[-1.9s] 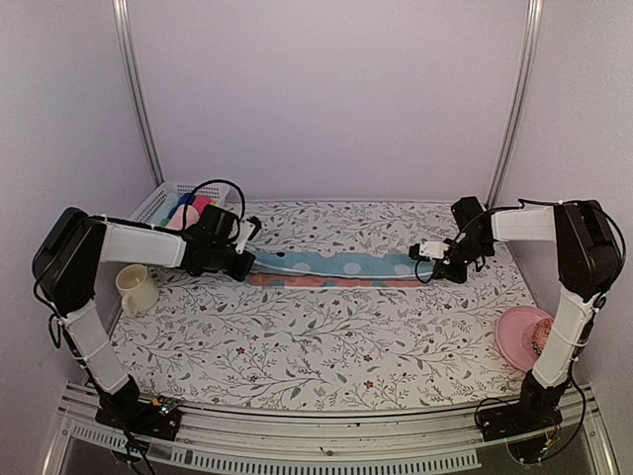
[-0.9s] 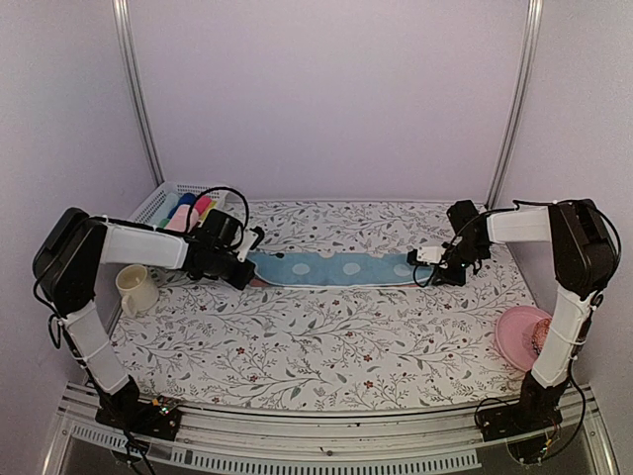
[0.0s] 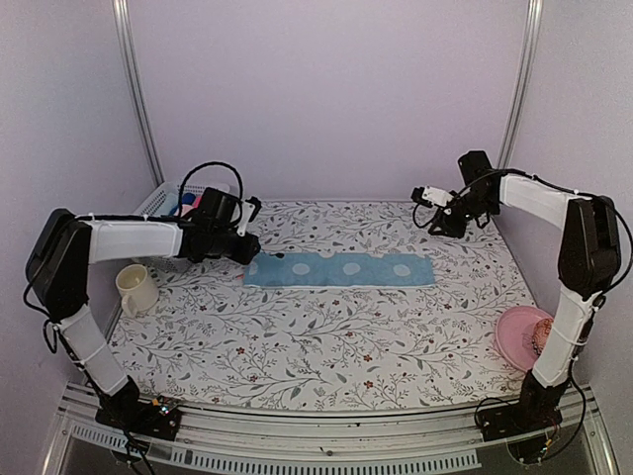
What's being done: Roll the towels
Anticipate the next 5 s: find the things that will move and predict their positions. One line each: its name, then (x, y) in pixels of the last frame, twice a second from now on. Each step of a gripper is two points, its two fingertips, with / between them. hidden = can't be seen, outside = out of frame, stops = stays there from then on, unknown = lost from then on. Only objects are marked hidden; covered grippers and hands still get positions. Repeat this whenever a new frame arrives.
robot's left gripper: (248, 245)/(259, 249) (269, 250)/(269, 250) (263, 259)/(263, 259) (259, 257)/(266, 260) (254, 245)/(265, 248) (257, 273)/(260, 274) (259, 274)/(263, 275) (256, 276)/(265, 278) (250, 257)/(275, 263) (247, 253)/(275, 260) (239, 246)/(269, 253)
robot's right gripper: (430, 233)/(433, 225) (420, 251)/(420, 250) (419, 260)/(420, 259) (420, 261)/(424, 256) (424, 262)/(425, 259) (425, 284)/(427, 283) (423, 284)/(430, 276) (429, 232)/(451, 213) (425, 250)/(447, 239) (417, 271)/(437, 264) (416, 273)/(428, 268)

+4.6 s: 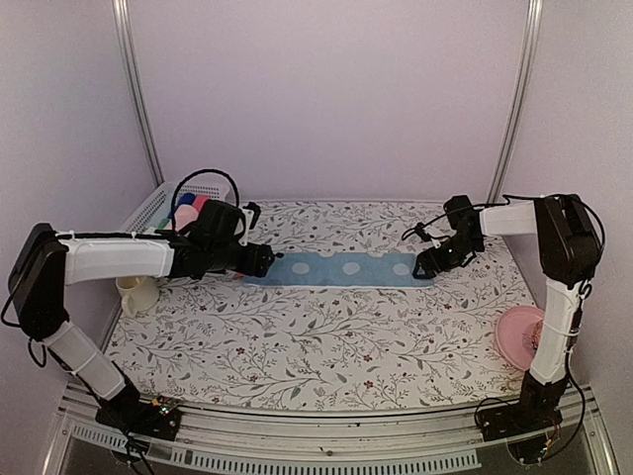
blue polka-dot towel: (339, 270) (340, 270) (340, 269) (354, 267) (370, 265) (385, 262) (383, 263) stops
robot's left gripper: (245, 251)/(274, 259) (237, 244)/(267, 252) (233, 245)/(265, 254) (231, 249)/(264, 258) (232, 252)/(268, 262) (235, 258)/(271, 268) (236, 260)/(272, 271) (238, 263)/(274, 274) (239, 265)/(275, 276) stops
robot's right gripper: (414, 276)/(433, 268) (417, 272)/(427, 268) (424, 269)/(424, 268) (481, 250)/(482, 250) (445, 220)/(445, 220) (396, 237)/(396, 237) (382, 244)/(382, 243) (377, 244)/(377, 244) (365, 245)/(365, 245) (359, 251)/(360, 251) (350, 255)/(356, 252)

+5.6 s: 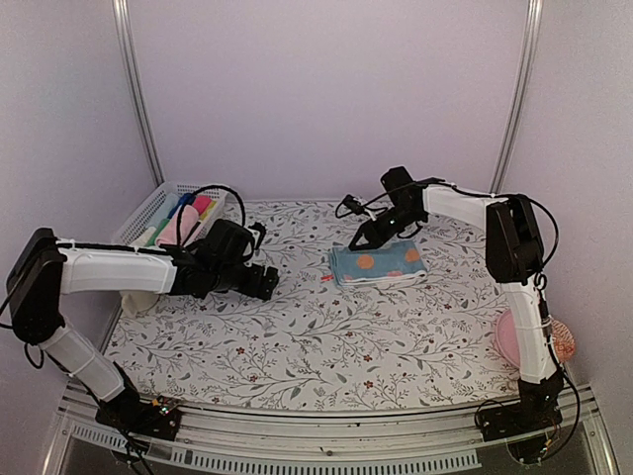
robot's left gripper: (243, 270)/(278, 281) (247, 274)/(282, 286) (249, 279)/(283, 291) (248, 282)/(282, 294) (250, 282)/(284, 295) (250, 282)/(284, 295) (283, 255)/(316, 267) (333, 245)/(346, 247) (333, 257)/(340, 257) (329, 256)/(340, 256) (344, 248)/(355, 250)
robot's right gripper: (350, 249)/(351, 249) (342, 247)/(343, 247) (334, 258)/(335, 258) (334, 258)/(335, 258) (339, 260)/(340, 260) (348, 291)/(349, 291) (367, 255)/(369, 254) (397, 236)/(398, 237) (396, 244)/(398, 246) (401, 242)/(404, 244) (405, 230)/(407, 232)

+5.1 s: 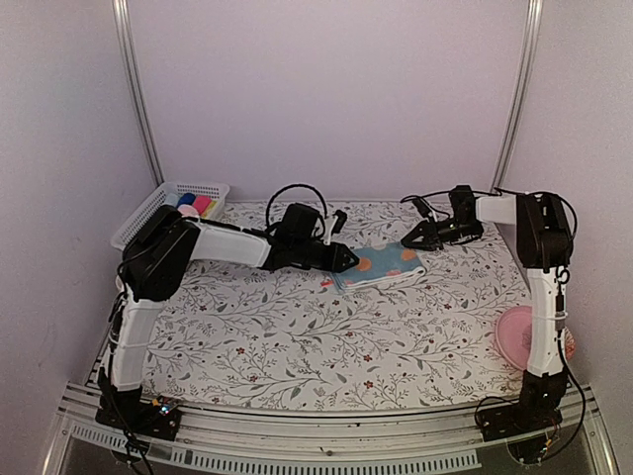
blue polka-dot towel: (376, 266) (376, 264) (376, 264) (376, 264) (377, 265) (378, 266) (364, 264) (354, 264) (354, 264) (355, 265) (357, 274)
robot's left gripper: (350, 260)/(357, 261) (348, 283)/(351, 283) (348, 283)/(351, 283) (344, 281)/(353, 282) (337, 276)/(357, 279) (346, 285)/(371, 289) (320, 267)/(347, 273) (295, 226)/(323, 232) (299, 252)/(327, 260) (296, 257)/(325, 265) (278, 248)/(309, 257)
robot's right gripper: (403, 243)/(405, 245) (407, 263)/(409, 266) (415, 272)/(417, 274) (420, 265)/(423, 267) (416, 238)/(433, 233) (417, 239)/(439, 228) (419, 239)/(442, 226) (396, 243)/(417, 225) (395, 250)/(416, 230) (398, 262)/(418, 241) (394, 292)/(412, 267)

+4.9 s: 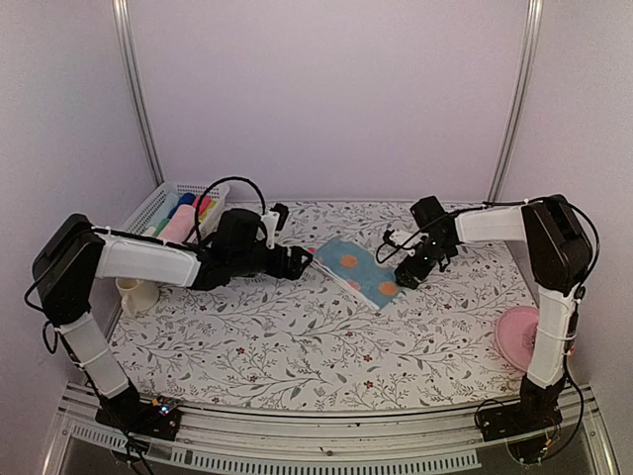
blue polka-dot towel: (357, 272) (355, 281) (354, 284) stops
robot's left gripper: (281, 250)/(312, 258) (283, 269)/(308, 296) (332, 296)/(340, 331) (339, 310)/(341, 331) (342, 320)/(342, 322) (339, 318)/(339, 319) (333, 312)/(333, 312) (331, 317)/(331, 317) (328, 311)/(332, 322) (323, 299)/(329, 317) (328, 303)/(333, 321)
robot's right gripper: (398, 286)/(416, 262) (379, 295)/(392, 266) (380, 261)/(391, 229) (390, 255)/(402, 223) (395, 256)/(406, 221) (402, 302)/(401, 260) (378, 336)/(371, 302) (371, 325)/(370, 303) (367, 318)/(367, 316) (369, 318)/(369, 317) (372, 315)/(372, 314)

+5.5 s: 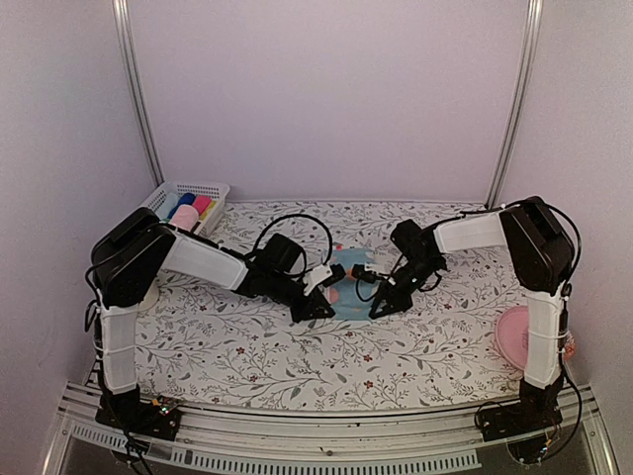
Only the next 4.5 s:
robot's left gripper: (332, 312)/(333, 315) (330, 318)/(331, 320) (324, 313)/(328, 323) (338, 302)/(344, 314) (340, 311)/(343, 317) (340, 312)/(344, 320) (342, 312)/(344, 315) (341, 317)/(341, 318) (339, 313)/(339, 313) (338, 311)/(338, 311)
robot's right gripper: (373, 316)/(373, 315) (375, 311)/(375, 309) (374, 314)/(374, 313) (374, 313)/(374, 313) (373, 313)/(374, 313) (374, 313)/(374, 313) (373, 313)/(374, 313) (373, 313)/(374, 310) (378, 301)/(377, 290) (364, 325)/(361, 313)

